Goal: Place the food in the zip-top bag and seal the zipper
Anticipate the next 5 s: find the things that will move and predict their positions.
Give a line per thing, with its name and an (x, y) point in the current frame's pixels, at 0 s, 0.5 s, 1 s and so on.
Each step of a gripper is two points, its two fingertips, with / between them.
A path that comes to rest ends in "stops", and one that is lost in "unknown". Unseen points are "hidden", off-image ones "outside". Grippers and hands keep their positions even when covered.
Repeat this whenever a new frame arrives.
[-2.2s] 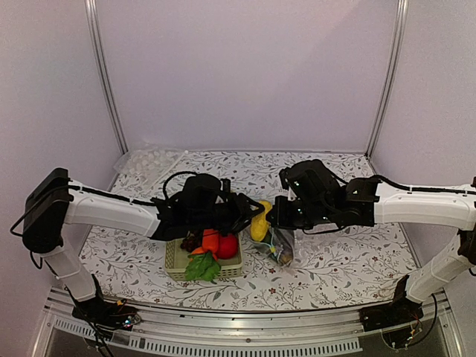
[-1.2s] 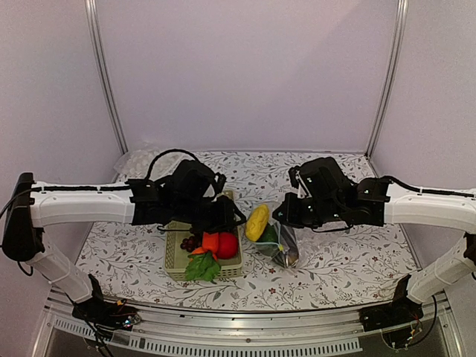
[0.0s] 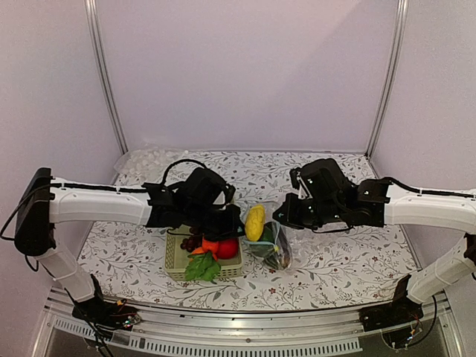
clear zip-top bag with blue zipper: (271, 237) (261, 222) (262, 224) (263, 228) (261, 226) (259, 229) (261, 244) (263, 253) stops
yellow corn cob: (254, 222) (259, 222) (258, 221) (257, 222) (256, 221) (254, 226) (255, 243) (256, 254) stops
round dark green vegetable: (264, 241) (262, 239) (268, 239) (269, 240) (269, 238) (272, 239) (277, 253) (281, 263) (281, 261) (279, 261) (277, 263)
slender green cucumber: hidden (251, 222) (257, 224) (260, 227) (259, 226) (258, 234) (261, 253) (263, 264) (262, 263) (263, 264) hidden
robot's left gripper: (247, 232)/(247, 232) (247, 211)/(247, 211) (239, 209)/(239, 209) (243, 211)/(243, 211) (233, 208)/(246, 204) (204, 197)/(223, 197) (205, 201)/(212, 222) (220, 220)/(219, 244) (222, 231)/(221, 245) (226, 234)/(226, 234) (225, 229)/(225, 229)
robot's right gripper: (275, 215)/(275, 215) (280, 214)/(280, 214) (273, 214)/(274, 214) (265, 220)/(265, 220) (267, 215)/(267, 215) (264, 214)/(265, 214) (266, 228)/(266, 228) (267, 238)/(267, 238) (266, 236)/(266, 236) (266, 237)/(267, 237) (286, 209)/(298, 205)

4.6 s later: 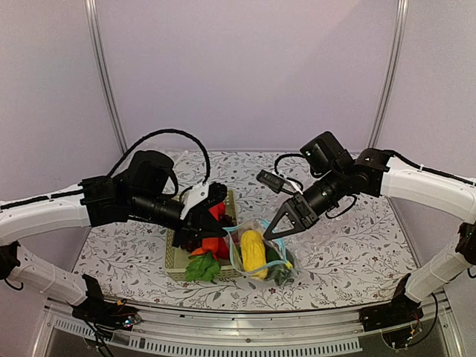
clear zip-top bag with blue zipper: (263, 252) (259, 252) (251, 234) (246, 226) (242, 217) (241, 215) (240, 214) (242, 213) (256, 218) (266, 244) (270, 251)
yellow corn cob: (254, 254) (254, 255) (246, 234) (243, 227) (238, 218) (237, 216) (237, 216) (237, 216) (254, 214) (266, 229) (270, 237)
round dark green vegetable: (279, 261) (277, 263) (264, 241) (261, 235) (256, 224) (255, 222) (253, 221) (256, 219) (267, 235) (270, 265) (271, 270)
slender green cucumber: (263, 265) hidden hidden hidden hidden hidden hidden hidden (254, 242) (259, 268) (261, 273)
robot's left gripper: (226, 234)/(226, 234) (225, 227)/(225, 227) (224, 210)/(224, 210) (219, 203)/(219, 203) (214, 193)/(214, 193) (212, 191)/(212, 191) (212, 191)/(212, 191) (208, 192)/(208, 192) (189, 181)/(200, 191) (243, 200)/(242, 225) (271, 215)/(268, 231)
robot's right gripper: (266, 237)/(267, 237) (290, 208)/(301, 204) (297, 242)/(307, 229) (274, 263)/(289, 246) (259, 269)/(273, 252) (258, 258)/(268, 248) (259, 248)/(263, 244) (262, 241)/(263, 241) (279, 228)/(280, 227) (275, 253)/(275, 253) (279, 252)/(279, 252)

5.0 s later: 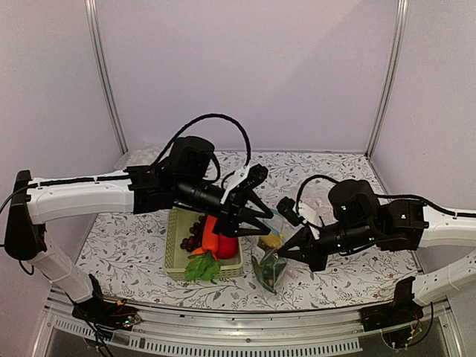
clear zip-top bag with blue zipper: (271, 251) (271, 254) (272, 256) (272, 256) (272, 256) (273, 257) (276, 253) (288, 243) (278, 249) (279, 253) (278, 254)
yellow corn cob: (271, 237) (272, 239) (273, 241) (273, 241) (273, 242) (273, 243) (272, 241) (270, 241) (259, 246) (258, 250) (258, 251)
round dark green vegetable: (271, 270) (272, 271) (273, 273) (272, 273) (273, 271) (275, 267) (281, 259) (300, 241) (288, 245) (287, 252) (287, 254)
slender green cucumber: (261, 274) (262, 276) (263, 277) (262, 278) (262, 278) (262, 277) (272, 272) (303, 261) (293, 264) (292, 270) (291, 273)
robot's left gripper: (272, 217)/(269, 232) (284, 228)/(281, 241) (287, 232)/(284, 242) (287, 234)/(284, 243) (284, 241)/(283, 245) (282, 245)/(282, 246) (282, 234)/(282, 235) (284, 201)/(284, 202) (278, 219)/(278, 220) (276, 222)/(276, 222) (275, 222)/(273, 234)
robot's right gripper: (279, 252)/(279, 252) (280, 254)/(280, 254) (281, 256)/(281, 256) (280, 255)/(280, 255) (282, 255)/(282, 255) (288, 251)/(289, 249) (286, 244)/(295, 232) (289, 217)/(302, 208) (284, 223)/(295, 213) (277, 227)/(278, 227) (277, 232)/(278, 231)

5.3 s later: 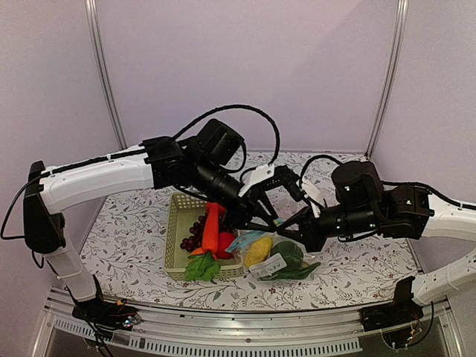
clear zip-top bag with blue zipper: (278, 254) (279, 253) (279, 251) (281, 246) (282, 236) (283, 230) (286, 227) (288, 225) (288, 225) (308, 231) (314, 237)
yellow corn cob: (258, 251) (259, 250) (260, 247) (261, 242) (262, 234) (265, 229) (269, 224) (273, 222) (273, 222) (296, 222) (301, 226)
round dark green vegetable: (287, 254) (288, 253) (288, 250) (290, 245) (295, 234) (301, 228) (306, 224) (309, 223) (310, 222) (319, 229) (316, 236)
slender green cucumber: (291, 273) (292, 271) (293, 269) (294, 264) (296, 252) (298, 245) (302, 241) (303, 240) (304, 240) (318, 247) (318, 253)
robot's left gripper: (277, 221)/(276, 231) (276, 224)/(276, 226) (275, 223)/(275, 225) (272, 222)/(272, 224) (267, 219)/(267, 220) (263, 215)/(263, 216) (254, 215)/(254, 217) (245, 216)/(246, 218) (240, 218)/(240, 219) (227, 220)/(231, 234) (208, 189)/(222, 205)
robot's right gripper: (278, 230)/(278, 230) (279, 229)/(279, 228) (281, 225)/(281, 225) (286, 217)/(286, 217) (299, 204)/(299, 204) (305, 199)/(305, 199) (314, 196)/(315, 196) (319, 194)/(319, 194) (321, 195)/(321, 195) (318, 201)/(319, 201) (305, 208)/(318, 207)

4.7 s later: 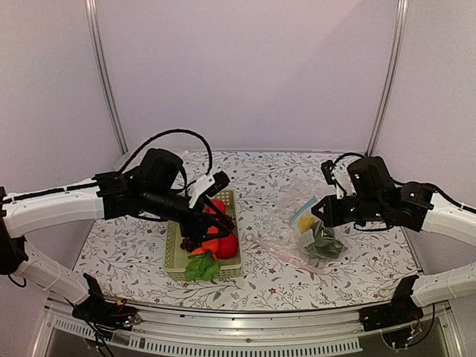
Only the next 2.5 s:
clear zip-top bag with blue zipper: (318, 234) (312, 239) (284, 263) (278, 268) stops
yellow corn cob: (306, 222) (298, 228) (277, 248) (273, 253) stops
round dark green vegetable: (324, 233) (312, 238) (280, 272) (274, 280) stops
slender green cucumber: (324, 251) (315, 254) hidden hidden hidden hidden
robot's left gripper: (222, 216)/(229, 233) (202, 189)/(217, 203) (174, 172)/(193, 180) (119, 178)/(139, 173) (94, 186)/(117, 179) (98, 193)/(120, 188)
robot's right gripper: (313, 210)/(314, 210) (300, 207)/(322, 204) (303, 190)/(330, 187) (347, 188)/(372, 196) (374, 185)/(398, 193) (375, 184)/(400, 191)

